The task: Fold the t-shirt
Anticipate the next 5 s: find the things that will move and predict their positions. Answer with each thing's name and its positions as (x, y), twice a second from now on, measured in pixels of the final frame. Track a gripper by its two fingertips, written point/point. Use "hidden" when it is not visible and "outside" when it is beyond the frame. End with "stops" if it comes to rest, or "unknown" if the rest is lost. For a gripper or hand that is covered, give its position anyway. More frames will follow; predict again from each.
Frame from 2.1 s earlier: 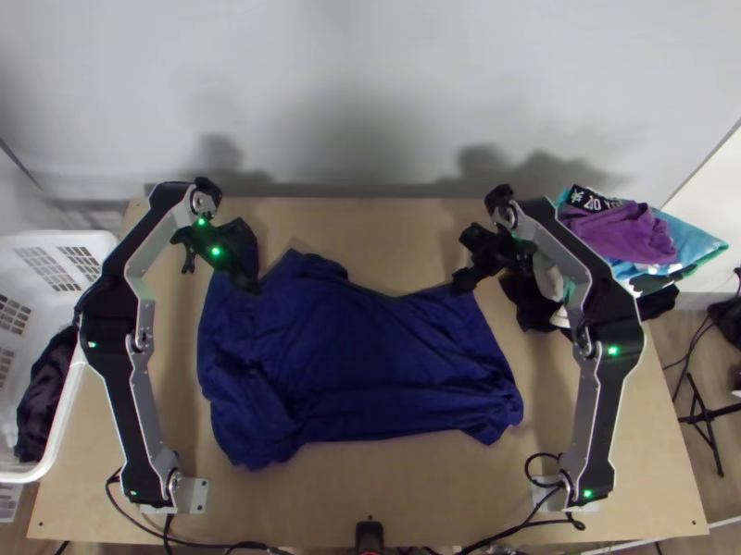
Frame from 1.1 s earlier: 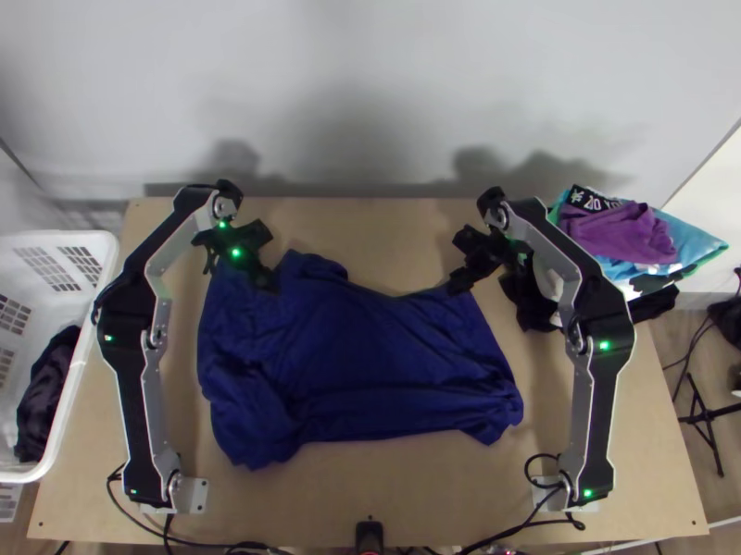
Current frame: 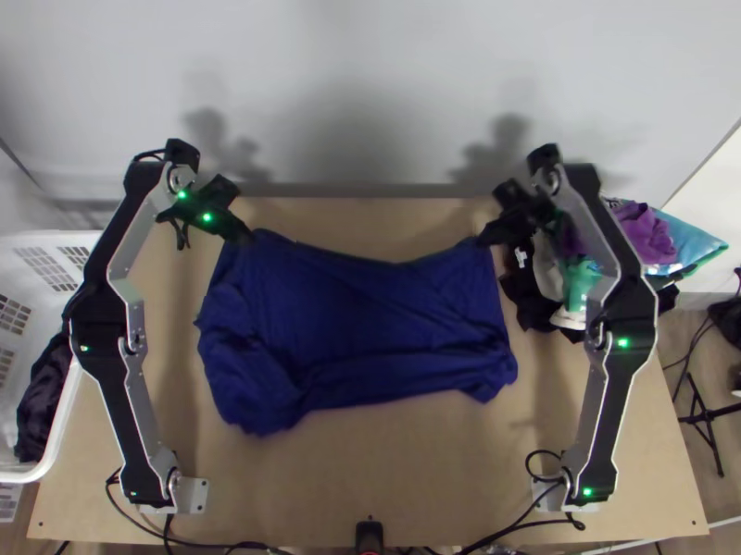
dark blue t-shirt: (343, 326) (346, 297) (345, 277) (342, 146) (342, 212) (340, 269) (338, 310) (336, 351) stops
robot's left gripper: (254, 242)/(254, 242) (243, 200)/(243, 200) (244, 194)/(244, 194) (154, 55)/(154, 55) (117, 123)/(117, 123) (158, 285)/(158, 285) (176, 390)/(176, 390) (206, 407)/(206, 407) (196, 397)/(196, 397) (186, 393)/(186, 393) (199, 382)/(200, 389)
robot's right gripper: (474, 246)/(475, 246) (501, 202)/(501, 202) (487, 205)/(487, 205) (566, 56)/(567, 55) (587, 120)/(588, 119) (534, 283)/(535, 283) (522, 375)/(522, 375) (500, 368)/(500, 368) (501, 357)/(501, 356) (505, 360)/(505, 359) (490, 354)/(490, 354)

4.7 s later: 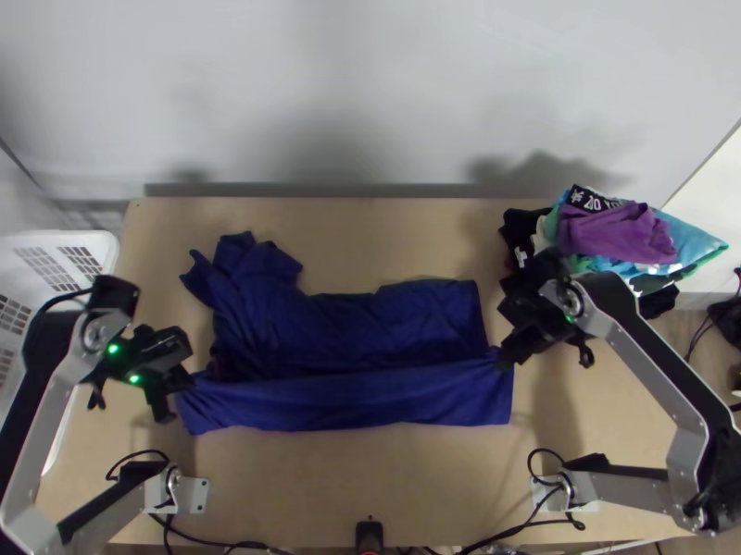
robot's left gripper: (193, 388)/(193, 388) (196, 374)/(202, 398) (188, 362)/(196, 397) (163, 301)/(181, 335) (184, 263)/(203, 292) (207, 251)/(226, 276) (212, 262)/(227, 288) (187, 264)/(206, 288) (181, 286)/(201, 304) (195, 298)/(216, 311) (206, 305)/(226, 313)
robot's right gripper: (499, 359)/(499, 358) (487, 354)/(488, 354) (491, 368)/(517, 347) (493, 339)/(526, 317) (475, 304)/(507, 285) (467, 291)/(497, 274) (457, 292)/(485, 275) (457, 289)/(484, 272) (456, 288)/(480, 272) (453, 292)/(476, 276) (453, 292)/(473, 279)

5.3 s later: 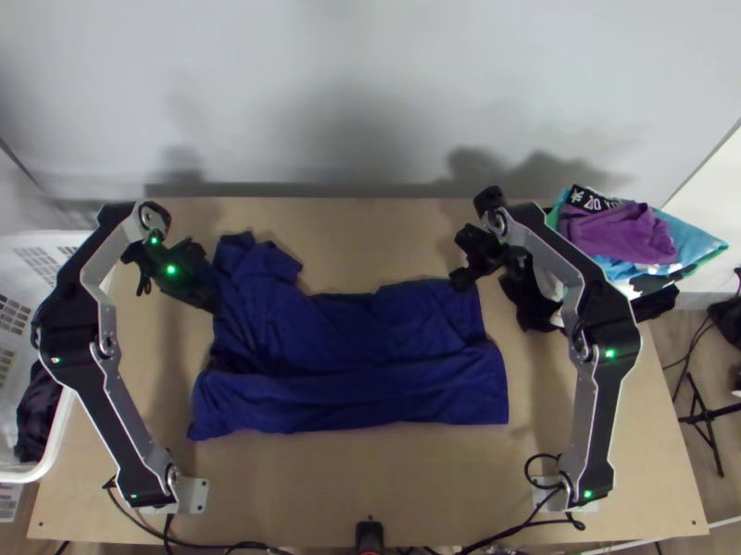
dark blue t-shirt: (333, 349) (333, 349) (333, 349) (335, 349) (336, 347) (339, 336) (341, 333) (339, 336) (333, 343) (329, 348) (329, 348)
robot's left gripper: (199, 309)/(219, 316) (200, 313)/(216, 319) (211, 313)/(225, 317) (224, 315)/(228, 316) (229, 307)/(229, 307) (214, 276)/(214, 276) (205, 272)/(205, 272) (211, 286)/(211, 286) (222, 309)/(222, 309) (232, 346)/(232, 346) (230, 330)/(238, 354)
robot's right gripper: (453, 292)/(473, 278) (451, 291)/(468, 279) (450, 291)/(466, 280) (453, 291)/(460, 286) (460, 283)/(460, 283) (481, 264)/(481, 264) (495, 261)/(495, 260) (493, 299)/(493, 299) (483, 350)/(483, 350) (482, 380)/(482, 380) (476, 378)/(482, 357)

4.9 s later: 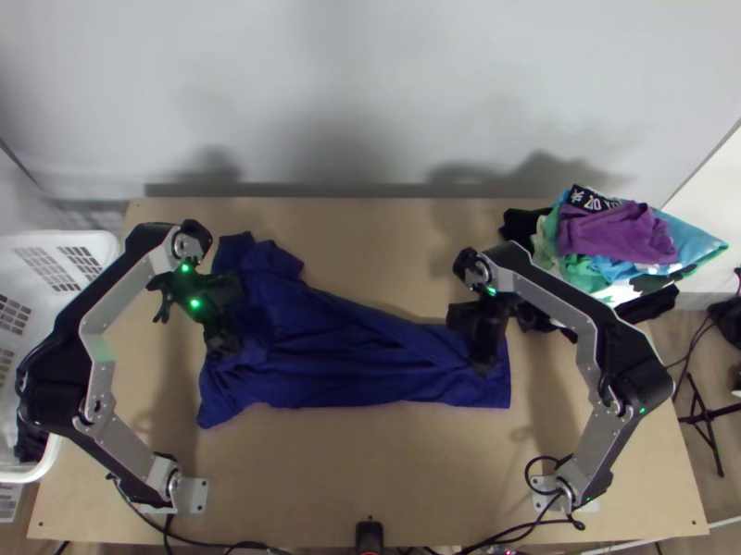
robot's left gripper: (232, 334)/(239, 357) (212, 312)/(224, 339) (200, 292)/(221, 303) (207, 287)/(229, 291) (225, 292)/(236, 293) (239, 280)/(239, 280) (241, 299)/(241, 299) (238, 356)/(238, 356) (224, 358)/(232, 377) (200, 341)/(213, 364) (175, 316)/(197, 331)
robot's right gripper: (478, 377)/(481, 363) (476, 361)/(487, 330) (463, 342)/(481, 312) (455, 333)/(475, 303) (453, 333)/(473, 304) (452, 336)/(472, 307) (455, 338)/(475, 311) (448, 343)/(468, 317) (440, 343)/(459, 316) (413, 308)/(436, 283) (359, 309)/(381, 282)

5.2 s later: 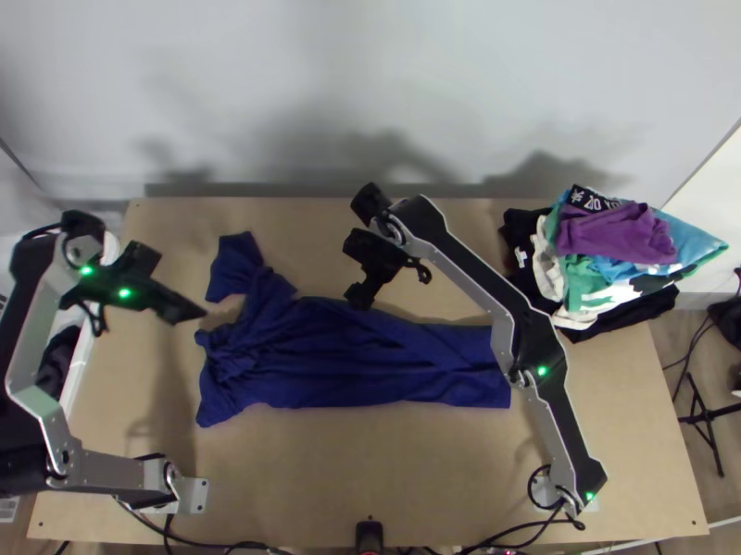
dark blue t-shirt: (331, 351) (331, 351) (331, 351) (331, 351) (331, 351) (331, 351) (338, 350) (351, 351) (350, 357) stops
robot's left gripper: (183, 304)/(206, 318) (233, 286)/(257, 292) (235, 270)/(262, 272) (216, 256)/(246, 254) (220, 258)/(246, 259) (232, 264)/(235, 264) (270, 236)/(270, 237) (367, 254)/(368, 256) (440, 318)/(441, 322) (458, 352)/(459, 359) (455, 339)/(464, 377)
robot's right gripper: (350, 310)/(371, 282) (359, 292)/(384, 264) (381, 285)/(408, 256) (397, 286)/(425, 257) (407, 289)/(434, 259) (414, 290)/(441, 260) (420, 292)/(448, 263) (470, 279)/(505, 257) (533, 294)/(577, 276) (539, 314)/(584, 298) (532, 318)/(576, 302)

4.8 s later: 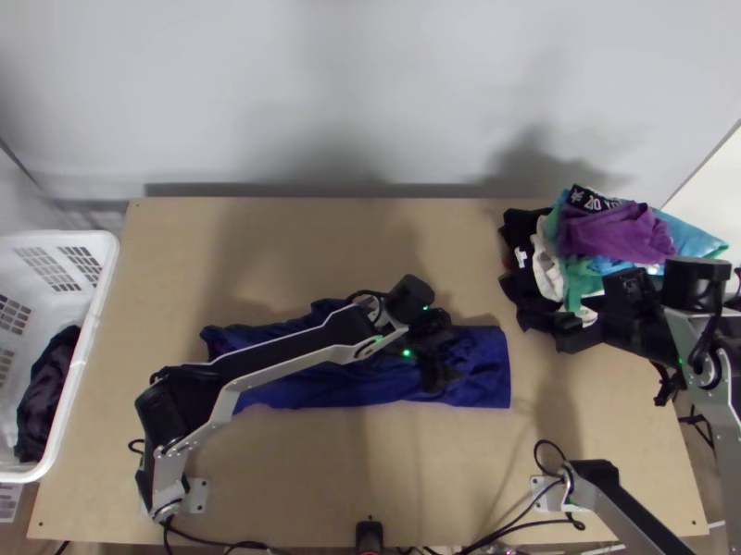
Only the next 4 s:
robot's left gripper: (455, 344)/(462, 381) (447, 335)/(459, 373) (360, 315)/(375, 344) (271, 311)/(289, 333) (229, 311)/(251, 332) (220, 311)/(243, 332) (220, 313)/(243, 334) stops
robot's right gripper: (535, 316)/(579, 301) (527, 326)/(569, 311) (504, 343)/(540, 331) (470, 374)/(498, 361) (453, 388)/(478, 368) (455, 376)/(479, 351) (456, 359)/(459, 356) (478, 342)/(479, 341) (505, 342)/(505, 341)

